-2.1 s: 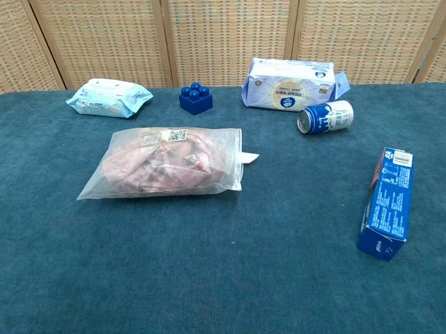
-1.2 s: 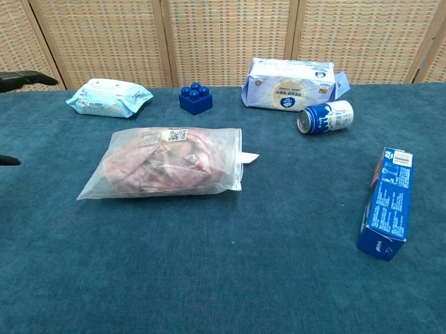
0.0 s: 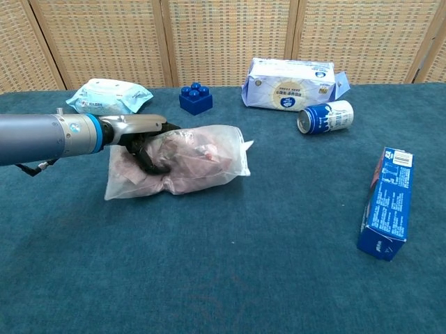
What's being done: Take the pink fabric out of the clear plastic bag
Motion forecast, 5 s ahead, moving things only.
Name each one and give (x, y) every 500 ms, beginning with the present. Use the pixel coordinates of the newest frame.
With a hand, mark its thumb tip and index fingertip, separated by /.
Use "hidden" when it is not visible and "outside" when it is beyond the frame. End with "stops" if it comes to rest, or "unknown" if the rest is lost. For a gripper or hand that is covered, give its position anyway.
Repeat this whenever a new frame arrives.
clear plastic bag: (178, 161) (176, 106) (204, 65) (250, 60) (276, 59) (293, 53) (308, 49) (325, 42) (327, 38) (332, 35) (335, 36)
pink floral fabric: (173, 162) (174, 109) (198, 70) (242, 65) (267, 64) (283, 58) (299, 53) (312, 47) (314, 43) (318, 40) (322, 40)
left robot hand: (169, 169)/(187, 141) (176, 115)/(187, 81) (193, 79)/(199, 34) (235, 70)/(246, 20) (262, 70)/(273, 23) (277, 66)/(288, 18) (291, 62)/(303, 12) (307, 56)/(316, 5) (310, 51)/(315, 1) (315, 48)/(318, 0) (315, 51)/(318, 2)
right robot hand: outside outside outside outside outside (421, 29)/(393, 5) (397, 24)/(380, 7) (389, 23)/(371, 5) (382, 23)/(364, 5) (376, 17)/(361, 3) (374, 7)/(363, 1)

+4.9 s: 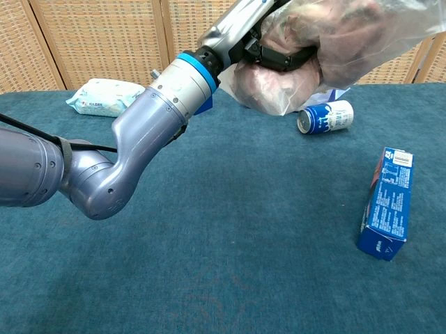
clear plastic bag: (334, 34) (339, 43) (338, 53) (350, 73) (355, 94) (352, 100) (343, 99) (341, 101) (336, 102) (329, 102) (286, 103)
pink floral fabric: (320, 39) (329, 42) (330, 53) (340, 76) (346, 96) (345, 103) (336, 102) (335, 103) (331, 104) (325, 104) (307, 98)
left robot hand: (317, 49)/(318, 0) (307, 61)/(315, 12) (280, 71)/(293, 3) (251, 94)/(263, 19) (220, 130)/(250, 67) (210, 152)/(248, 104) (227, 153)/(257, 122) (241, 154)/(265, 125) (248, 155)/(267, 129) (245, 149)/(257, 132) (200, 134)/(208, 117)
right robot hand: (374, 7)/(362, 1) (376, 6)/(367, 1) (381, 5)/(375, 0) (389, 7)/(383, 0) outside outside outside (368, 3)/(365, 0) (363, 3)/(360, 0) (361, 7)/(357, 0) (371, 19)/(362, 13)

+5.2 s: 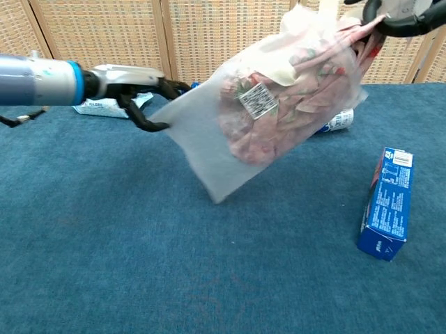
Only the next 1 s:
clear plastic bag: (259, 104) (162, 140) (70, 132)
pink floral fabric: (297, 93) (337, 88) (373, 138)
left robot hand: (170, 125)/(177, 106) (84, 115)/(90, 97) (0, 104)/(1, 86)
right robot hand: (378, 26)/(367, 22) (418, 47)/(408, 40) outside

